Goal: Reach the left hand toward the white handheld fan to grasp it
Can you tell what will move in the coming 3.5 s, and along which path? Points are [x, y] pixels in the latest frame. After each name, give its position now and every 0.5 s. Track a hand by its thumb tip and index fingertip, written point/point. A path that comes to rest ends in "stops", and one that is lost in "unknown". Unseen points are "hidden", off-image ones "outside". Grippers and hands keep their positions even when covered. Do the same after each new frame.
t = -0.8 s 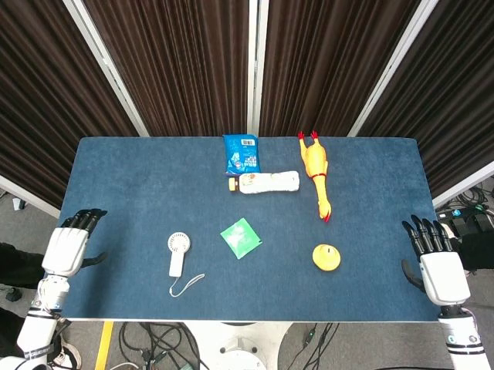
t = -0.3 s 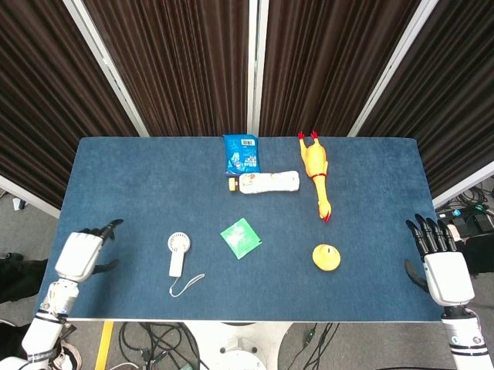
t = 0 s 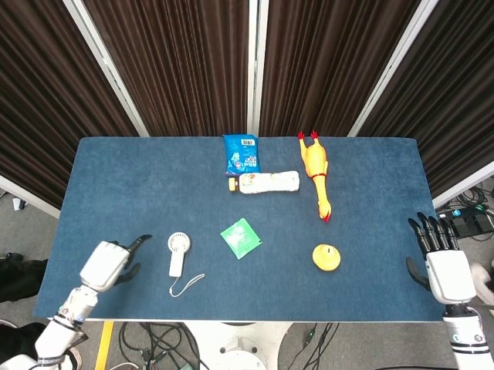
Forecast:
left robot hand: [139, 264]/[151, 236] [165, 282]/[184, 257] [163, 279]/[180, 255] stops

